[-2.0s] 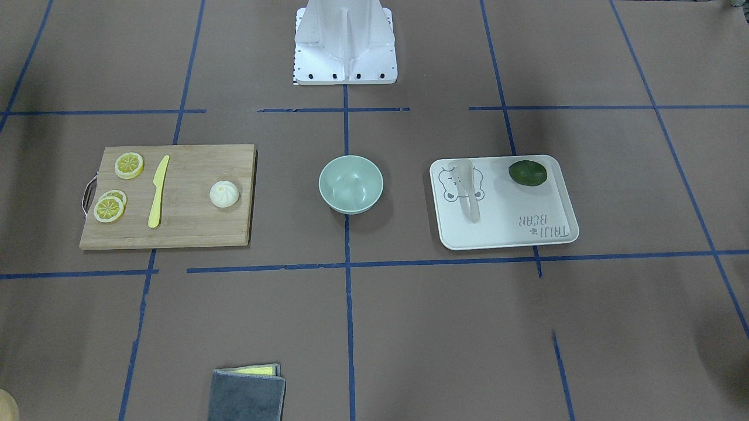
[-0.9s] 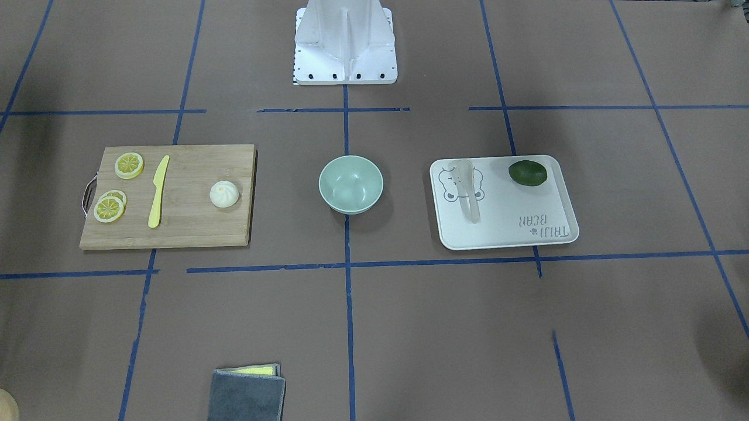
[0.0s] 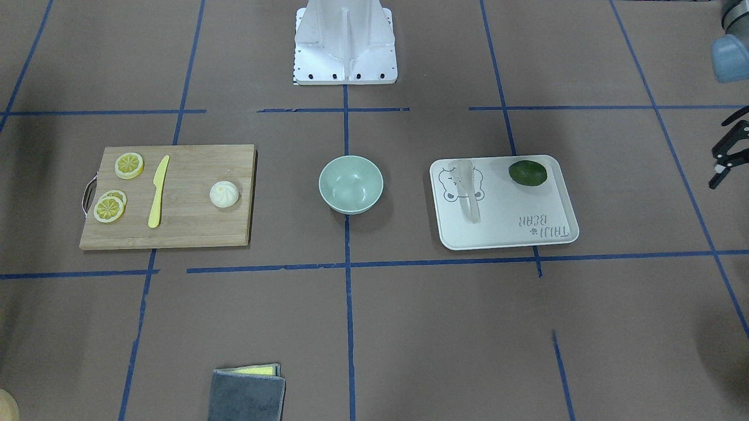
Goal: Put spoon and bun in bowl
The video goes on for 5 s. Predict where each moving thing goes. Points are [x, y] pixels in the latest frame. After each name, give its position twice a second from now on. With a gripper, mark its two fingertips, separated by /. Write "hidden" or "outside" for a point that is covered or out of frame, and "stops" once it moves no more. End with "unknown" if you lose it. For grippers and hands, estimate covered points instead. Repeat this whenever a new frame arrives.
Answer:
white spoon: [468, 187] [468, 187] [468, 187] [468, 187] [468, 187] [468, 187] [447, 189] [421, 191] [394, 193] [371, 195] [357, 196]
robot's left gripper: outside/[716, 188] [638, 214]/[592, 190] [551, 212]/[509, 201] [497, 204]/[462, 203] [483, 205]/[457, 206] [476, 207]/[464, 207] [473, 207]/[466, 207] [436, 204]/[429, 205] [385, 207]/[378, 209] [369, 206]/[362, 209] [413, 185]/[373, 189]

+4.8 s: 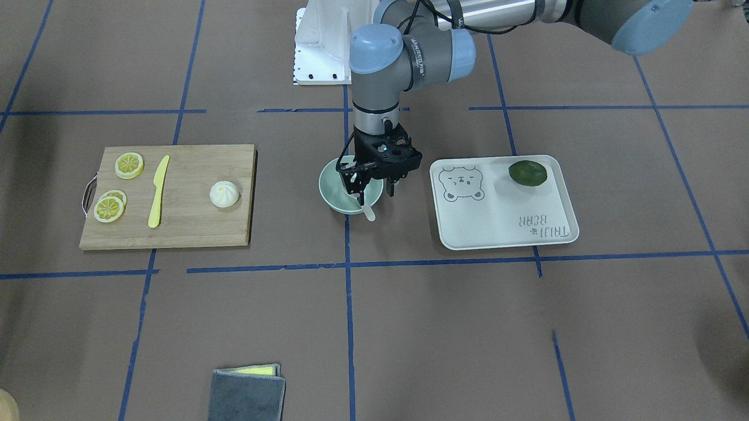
white round bun: [224, 194] [224, 194] [224, 194] [224, 194] [224, 194] [224, 194] [232, 193] [241, 192] [257, 191] [315, 184] [349, 178]
robot's left gripper: [389, 196]/[363, 203] [460, 189]/[414, 183] [662, 208]/[607, 188] outside outside stops
robot's right gripper: outside outside [4, 168]/outside [114, 166]/[63, 184] [206, 175]/[160, 186] [242, 188]/[202, 197] [230, 195]/[211, 199] [226, 195]/[223, 196] [280, 183]/[277, 183] [346, 177]/[343, 178] [356, 177]/[345, 177]

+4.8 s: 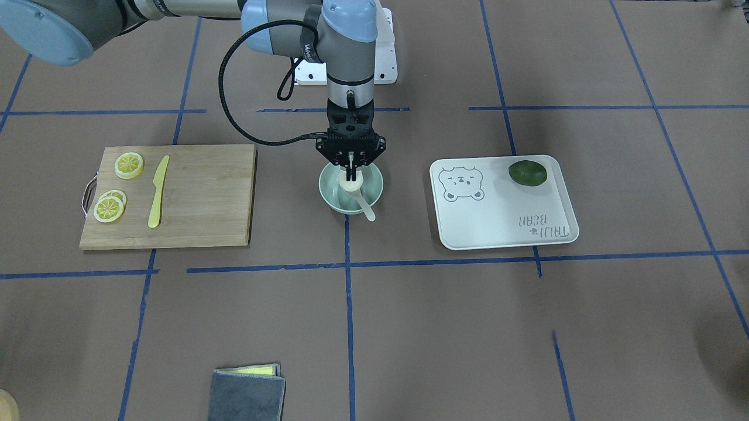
robot's right gripper: [352, 179]/[349, 179] [351, 169]/[322, 171] [257, 192]/[204, 201] [43, 212]/outside outside outside outside outside outside outside outside

